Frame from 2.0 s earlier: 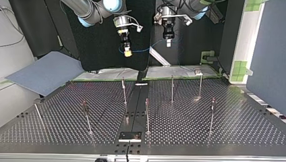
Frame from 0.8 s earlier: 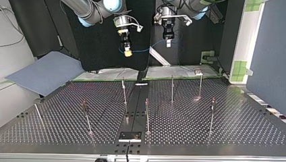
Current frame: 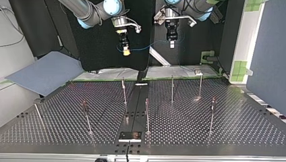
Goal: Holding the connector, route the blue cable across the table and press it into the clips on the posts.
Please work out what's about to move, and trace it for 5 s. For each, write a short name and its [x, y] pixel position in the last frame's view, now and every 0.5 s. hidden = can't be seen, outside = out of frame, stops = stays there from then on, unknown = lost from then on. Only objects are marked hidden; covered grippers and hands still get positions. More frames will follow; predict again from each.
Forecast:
blue cable with connector: [160, 41] [161, 39] [167, 45] [176, 54] [187, 62] [194, 67] [196, 77] [201, 84] [206, 92] [208, 96] [210, 99]
robot's left gripper: [172, 47] [173, 44] [183, 49] [197, 57] [206, 64] [217, 70] [223, 80] [229, 86] [231, 95] [236, 100] [237, 104]
robot's right gripper: [127, 52] [129, 52] [135, 60] [139, 69] [155, 67] [159, 72] [161, 80] [166, 87] [171, 92] [176, 96] [177, 101]

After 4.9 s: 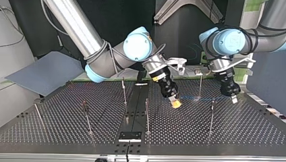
blue cable with connector: [210, 99] [210, 100] [210, 100] [210, 105] [209, 107] [208, 106] [208, 103] [207, 101] [206, 102] stops
robot's left gripper: [236, 102] [238, 110] [238, 124] [242, 125] [241, 123] [240, 115] [230, 101] [226, 95] [216, 92] [206, 95] [201, 100]
robot's right gripper: [177, 101] [176, 100] [172, 103] [169, 107] [168, 108] [166, 108] [166, 107] [164, 107] [163, 108] [161, 109] [159, 110]

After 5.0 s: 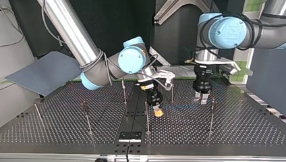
blue cable with connector: [204, 102] [205, 103] [205, 103] [205, 104] [205, 104] [205, 103] [205, 101] [202, 94] [198, 85] [196, 81] [196, 81]
robot's left gripper: [201, 100] [207, 101] [202, 101] [199, 106] [197, 111] [196, 111] [198, 108] [195, 95] [192, 86] [189, 75] [188, 77]
robot's right gripper: [159, 110] [161, 109] [163, 109] [163, 110] [163, 110] [163, 110] [163, 110] [163, 106] [161, 95] [160, 87] [156, 79]

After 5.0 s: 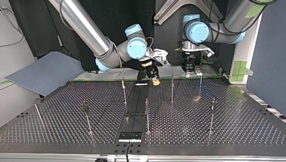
blue cable with connector: [196, 81] [192, 79] [192, 77] [193, 81] [193, 84] [194, 88] [195, 90] [194, 89] [194, 90] stops
robot's left gripper: [188, 77] [184, 79] [185, 77] [186, 83] [186, 89] [189, 94] [190, 91] [188, 85] [184, 76] [179, 71] [163, 73]
robot's right gripper: [156, 79] [150, 72] [148, 77] [147, 78] [143, 81] [140, 86] [140, 85] [141, 85] [141, 85] [139, 85] [138, 85]

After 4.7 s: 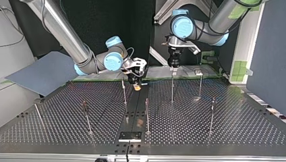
blue cable with connector: [193, 91] [193, 91] [193, 91] [193, 91] [193, 91] [192, 91] [192, 91] [191, 92] [190, 92] [187, 91] [184, 93]
robot's left gripper: [172, 73] [158, 71] [159, 79] [159, 83] [158, 88] [159, 88] [159, 86] [161, 84] [162, 86] [164, 90] [165, 100]
robot's right gripper: [138, 85] [137, 86] [136, 86] [136, 86] [136, 86] [136, 86] [136, 85] [131, 86] [129, 88] [124, 91] [116, 95]

